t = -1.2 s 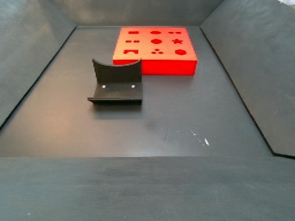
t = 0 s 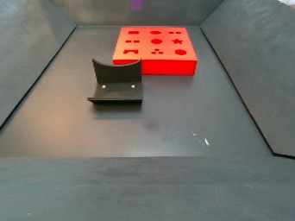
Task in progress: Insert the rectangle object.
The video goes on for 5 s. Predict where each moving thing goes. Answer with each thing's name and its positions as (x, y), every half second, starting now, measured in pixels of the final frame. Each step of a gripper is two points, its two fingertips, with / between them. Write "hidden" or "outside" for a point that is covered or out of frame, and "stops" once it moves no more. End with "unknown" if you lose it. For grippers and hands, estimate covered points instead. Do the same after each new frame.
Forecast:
purple rectangular peg: (137, 2) (129, 5) (124, 10) (123, 11) (125, 12) (127, 13) (131, 15) (132, 18) (134, 23) (134, 30) (135, 30)
robot gripper: outside outside outside outside outside (120, 4)/(133, 4) (124, 8)/(137, 7) (125, 12)/(138, 11) (127, 19)/(139, 19) (128, 26)/(140, 25) (128, 26)/(140, 26)

